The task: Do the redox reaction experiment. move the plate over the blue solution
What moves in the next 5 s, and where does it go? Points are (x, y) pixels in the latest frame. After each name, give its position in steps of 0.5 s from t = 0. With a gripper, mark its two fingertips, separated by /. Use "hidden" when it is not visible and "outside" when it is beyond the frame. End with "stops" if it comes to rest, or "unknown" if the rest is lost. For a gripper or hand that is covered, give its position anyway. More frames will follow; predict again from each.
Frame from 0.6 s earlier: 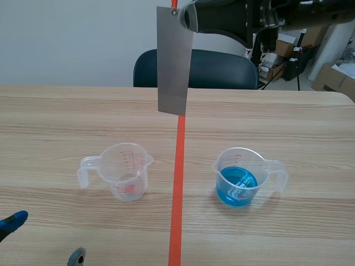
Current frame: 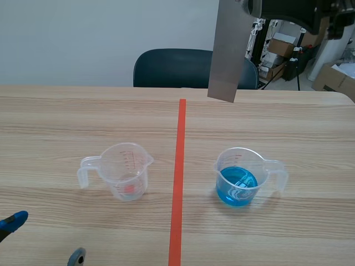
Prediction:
metal plate with orange ribbon: (230, 45) (244, 55) (257, 65) (224, 71) (180, 77) (173, 62) (226, 47) (246, 98) (259, 109) (273, 89) (277, 89)
robot's left gripper: (31, 223)/(79, 257) (31, 223)/(79, 257) (36, 225)/(83, 259) (12, 237)/outside outside outside outside outside outside (51, 94)/(51, 94) (94, 98)/(94, 98)
robot's right gripper: outside (272, 5)/(272, 4) (285, 13)/(285, 13) (308, 35)/(308, 35) (230, 52)/(230, 52) outside outside (268, 63)/(268, 63) (292, 66)/(292, 66) (307, 51)/(307, 50) (319, 40)/(319, 40)

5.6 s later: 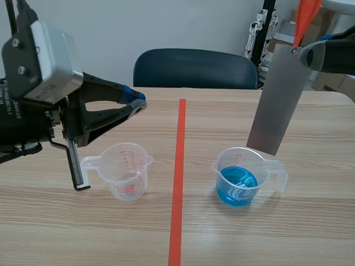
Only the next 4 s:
metal plate with orange ribbon: (280, 96) (281, 94) (283, 92) stops
robot's left gripper: (143, 108)/(143, 108) (175, 119)/(175, 119) (185, 113)/(185, 113) (207, 117)/(207, 117) (210, 114)/(210, 114) (210, 114)/(210, 114) (211, 117)/(211, 117) (212, 119)/(212, 119) (212, 119)/(212, 119)
robot's right gripper: (312, 52)/(312, 52) (305, 56)/(305, 56) (317, 48)/(317, 48) stops

